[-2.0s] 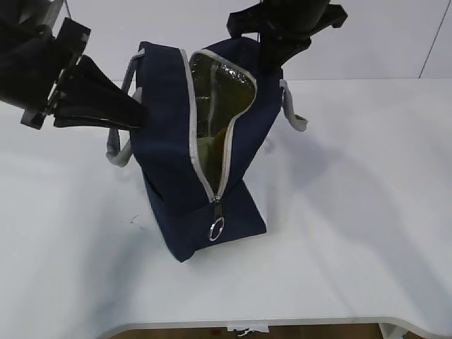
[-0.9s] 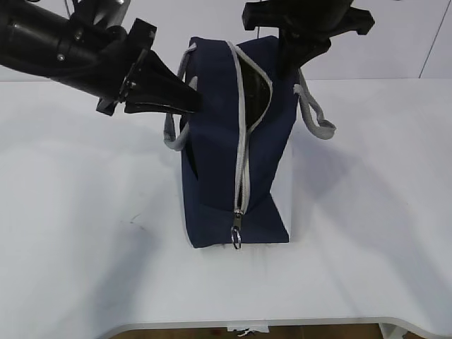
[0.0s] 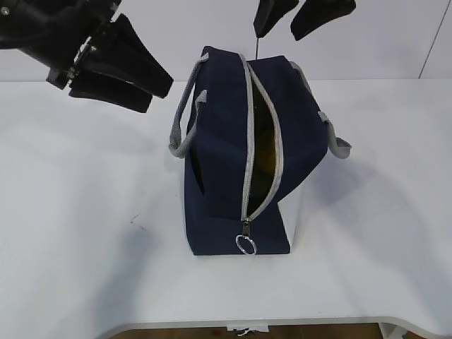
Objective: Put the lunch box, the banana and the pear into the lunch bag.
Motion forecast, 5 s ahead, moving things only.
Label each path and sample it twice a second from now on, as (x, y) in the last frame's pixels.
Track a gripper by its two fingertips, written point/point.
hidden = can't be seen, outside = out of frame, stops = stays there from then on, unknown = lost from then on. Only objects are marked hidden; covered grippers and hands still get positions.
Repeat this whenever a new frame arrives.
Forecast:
robot's left gripper: (155, 105)/(173, 89) (80, 117)/(103, 111) (69, 110)/(92, 104) (69, 110)/(92, 104) (68, 110)/(92, 103) (60, 101)/(84, 94) stops
robot's right gripper: (260, 30)/(292, 33) (306, 12)/(342, 12) (363, 51)/(399, 45) (375, 87)/(410, 80) (364, 132)/(398, 122) (363, 183)/(394, 166) (339, 186)/(368, 167) (304, 223)/(328, 204) (281, 247)/(303, 228) (264, 261)/(285, 243) (253, 270)/(272, 253)

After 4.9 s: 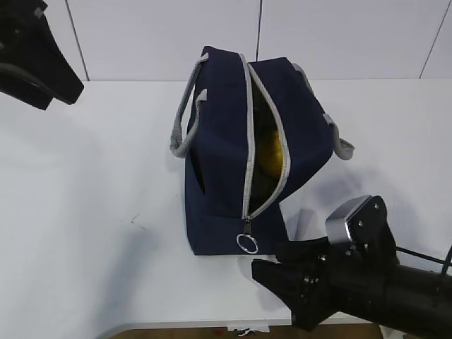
navy lunch bag: (251, 150) (251, 150) (251, 150) (251, 150) (251, 150) (251, 150) (251, 150) (252, 149) (252, 144) (247, 141) (243, 136)
robot's right gripper: (256, 270)/(275, 253) (243, 268)/(261, 250) (235, 264)/(253, 245) (238, 261)/(253, 248) (243, 255)/(252, 247) (247, 251)/(247, 250) (253, 258)/(253, 258) (259, 228)/(259, 228) (272, 192)/(272, 192) (263, 139)/(263, 139) (259, 90)/(259, 90)

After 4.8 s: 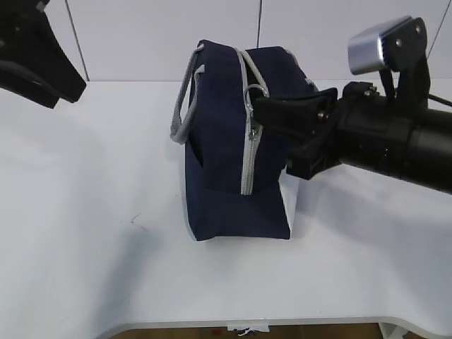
navy lunch bag: (243, 139) (243, 128) (245, 124) (245, 120) (245, 121) (246, 115) (247, 109) (245, 110) (235, 117) (221, 132) (214, 133)
robot's left gripper: (65, 99)/(85, 93) (85, 109)/(105, 105) (123, 114)/(143, 114) (157, 115)/(179, 116) (195, 134)/(218, 137) (207, 107)/(230, 108) (211, 83)/(243, 83) (235, 91)/(247, 90) (203, 106)/(203, 107) (180, 127)/(180, 127) (173, 128)/(173, 129)
robot's right gripper: (258, 106)/(258, 106) (266, 49)/(266, 49) (268, 42)/(268, 42) (270, 17)/(270, 17) (267, 26)/(267, 26) (268, 20)/(268, 20) outside outside outside (259, 4)/(259, 4) outside

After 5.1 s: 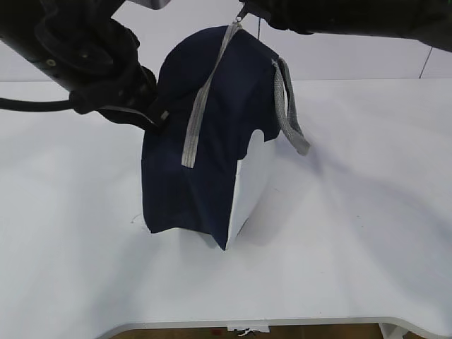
navy lunch bag: (213, 133) (201, 139) (197, 142) (192, 145) (191, 150) (185, 162) (180, 170) stops
robot's left gripper: (170, 127)/(170, 127) (155, 126)/(155, 126) (149, 128)/(149, 128) (137, 130)/(137, 130) (117, 113)/(144, 129) (105, 29)/(143, 32) (163, 70)/(196, 71) (161, 82)/(189, 84) (171, 80)/(197, 78) (177, 91)/(203, 89) (195, 94)/(196, 94)
robot's right gripper: (257, 2)/(257, 2) (256, 21)/(256, 21) (273, 41)/(273, 41) (266, 39)/(266, 39) (254, 35)/(254, 35) (234, 41)/(234, 41) (230, 41)/(230, 41) (230, 42)/(230, 42) (230, 42)/(230, 42) (230, 42)/(230, 42) (234, 43)/(234, 43)

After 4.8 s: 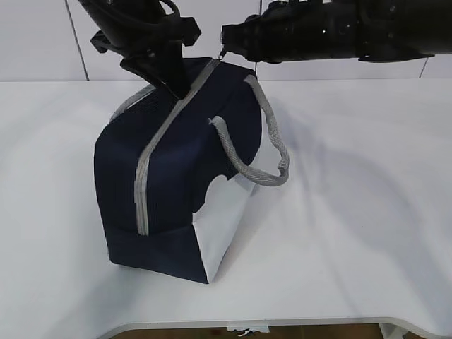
navy lunch bag: (178, 169) (179, 162) (174, 156) (164, 151) (154, 146) (159, 163) (152, 164) stops
robot's left gripper: (188, 95)/(194, 94) (198, 83)/(198, 83) (189, 50)/(189, 50) (180, 45)/(180, 45) (179, 46)/(179, 46) (191, 78)/(192, 78) (175, 82)/(175, 82) (160, 81)/(176, 83) (126, 39)/(150, 42) outside outside
robot's right gripper: (232, 43)/(232, 43) (241, 43)/(241, 43) (247, 51)/(247, 51) (241, 82)/(241, 82) (240, 85)/(240, 85) (240, 86)/(248, 87) (236, 68)/(261, 67) (233, 33)/(259, 29) (251, 30)/(278, 26) (270, 5)/(300, 1) (287, 16)/(317, 10)

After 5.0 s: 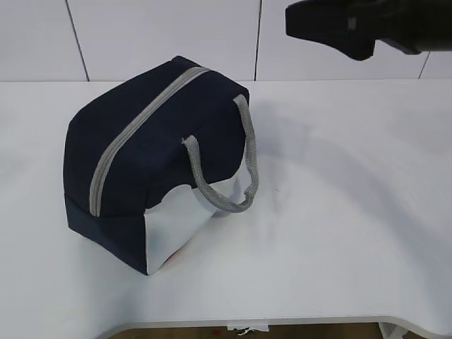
robot's right gripper: (287, 14)/(318, 8) (292, 5)/outside (291, 5)/outside (291, 5)/outside (291, 5)/outside (291, 5)/outside (291, 5)/outside outside (362, 20)/(400, 15) (379, 11)/(420, 3) outside

